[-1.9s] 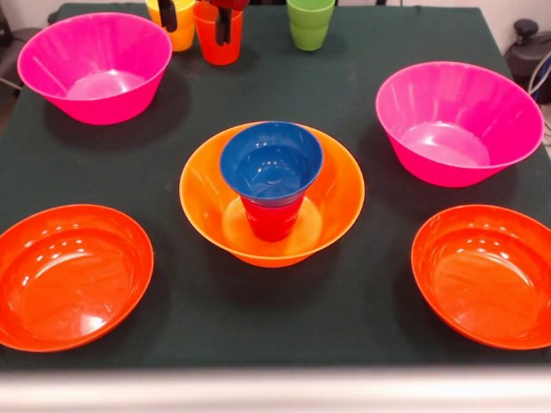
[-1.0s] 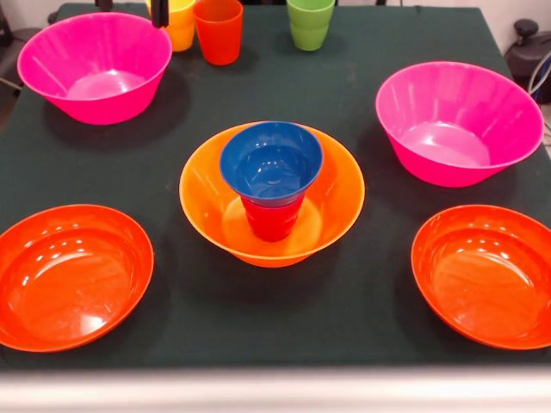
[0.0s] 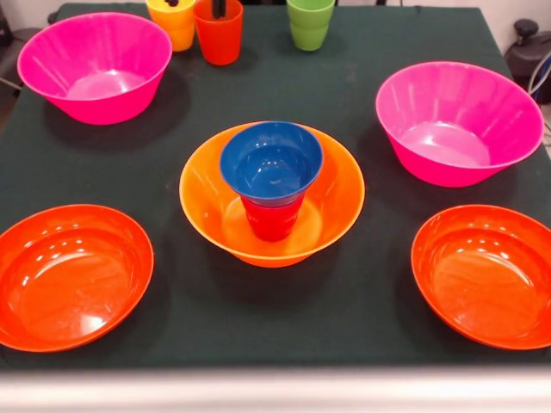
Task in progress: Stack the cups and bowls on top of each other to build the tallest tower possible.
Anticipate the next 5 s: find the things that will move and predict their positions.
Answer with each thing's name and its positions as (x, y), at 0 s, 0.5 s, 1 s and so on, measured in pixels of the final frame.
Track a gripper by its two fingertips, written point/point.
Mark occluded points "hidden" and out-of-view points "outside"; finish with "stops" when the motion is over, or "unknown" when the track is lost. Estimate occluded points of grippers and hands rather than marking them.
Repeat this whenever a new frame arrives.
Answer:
orange plastic cup: (219, 31) (219, 31) (219, 31) (219, 31) (219, 31) (219, 31) (217, 29) (216, 28) (219, 21) (216, 14) (219, 14)
gripper: (220, 16)/(187, 7) (240, 22)/(208, 14) (249, 26)/(218, 18) (262, 17)/(234, 10) (273, 4)/outside (258, 7)/outside (244, 15)/(219, 7) (245, 20)/(221, 13) (249, 22)/(235, 19) (242, 20)/(242, 20) (246, 15)/(246, 15)

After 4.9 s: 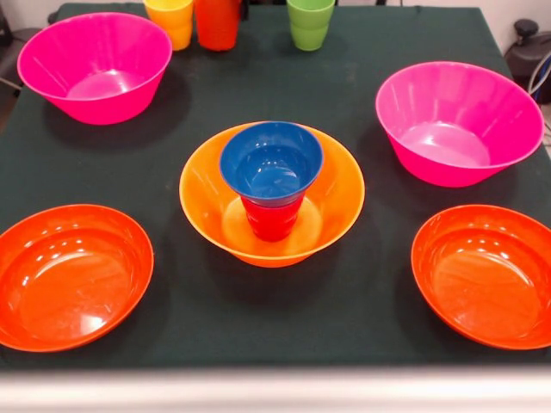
orange plastic cup: (218, 15) (223, 9) (211, 14) (190, 22) (174, 22) (159, 23) (153, 32) (171, 42) (212, 53) (246, 63) (253, 84)
gripper: (244, 17)/(244, 17) (253, 5)/(253, 5) (239, 11)/(239, 11) (221, 22)/(221, 22) (209, 20)/(209, 20) (197, 19)/(197, 19) (190, 29)/(190, 29) (211, 40)/(211, 40) (248, 50)/(248, 50) (288, 64)/(288, 64) (291, 86)/(291, 86)

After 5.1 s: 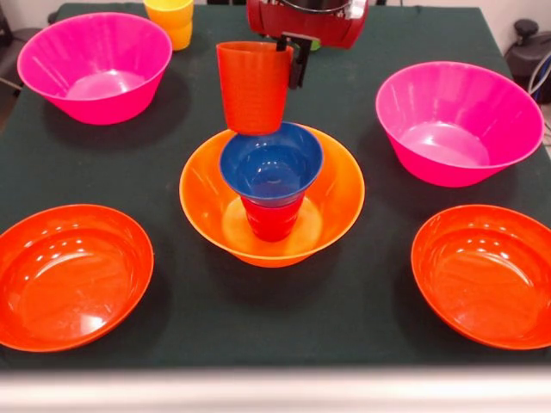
orange plastic cup: (254, 86) (255, 95) (255, 96) (256, 90) (256, 90) (256, 93) (257, 100) (266, 108) (275, 111) (280, 110) (280, 110)
gripper: (291, 86)/(291, 86) (291, 95)/(291, 95) (291, 96)/(291, 96) (293, 89)/(293, 89) (295, 87)/(295, 87) (295, 91)/(295, 91) (297, 98)/(297, 98) (303, 107)/(303, 107) (313, 109)/(313, 109) (321, 109)/(321, 109) (319, 108)/(319, 108)

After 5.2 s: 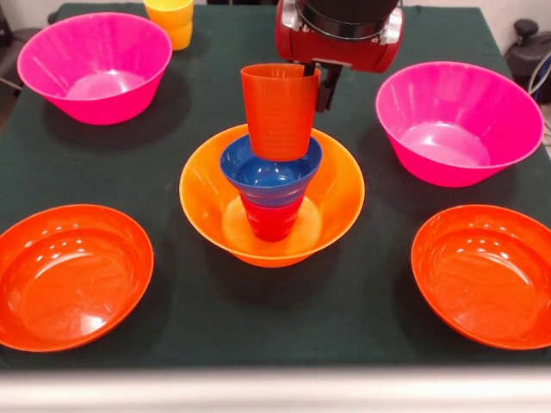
orange plastic cup: (280, 110) (276, 111) (264, 114) (257, 116) (257, 121) (257, 131) (260, 137) (269, 137) (281, 133) (281, 129) (278, 129)
gripper: (319, 108)/(319, 108) (317, 110)/(317, 110) (301, 113)/(301, 113) (295, 115)/(295, 115) (295, 118)/(295, 118) (295, 130)/(295, 130) (298, 137)/(298, 137) (306, 136)/(306, 136) (319, 131)/(319, 131) (319, 127)/(319, 127) (316, 127)/(316, 127)

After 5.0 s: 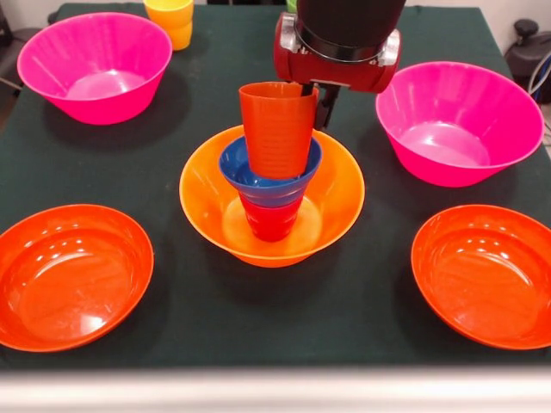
orange plastic cup: (278, 129) (276, 146) (271, 149) stops
gripper: (316, 127)/(316, 127) (320, 127)/(312, 126) (336, 130)/(296, 124) (332, 130)/(292, 124) (333, 124)/(292, 118) (330, 87)/(286, 80) (329, 66)/(284, 58) (300, 52)/(257, 43) (236, 45)/(196, 34) (227, 45)/(187, 34) (233, 48)/(193, 38)

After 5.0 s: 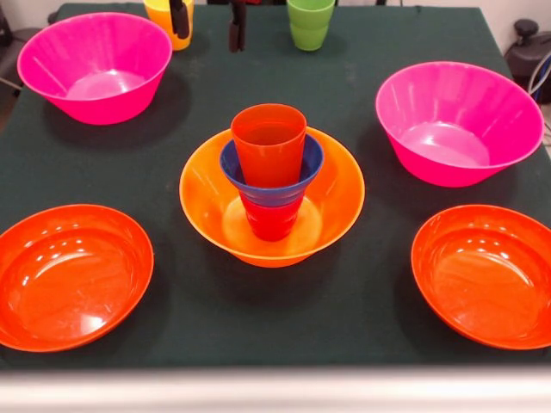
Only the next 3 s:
gripper: (233, 48)/(193, 38) (247, 52)/(207, 43) (296, 68)/(256, 61) (328, 82)/(289, 76) (344, 87)/(305, 82) (375, 90)/(335, 84) (405, 100)/(367, 91)

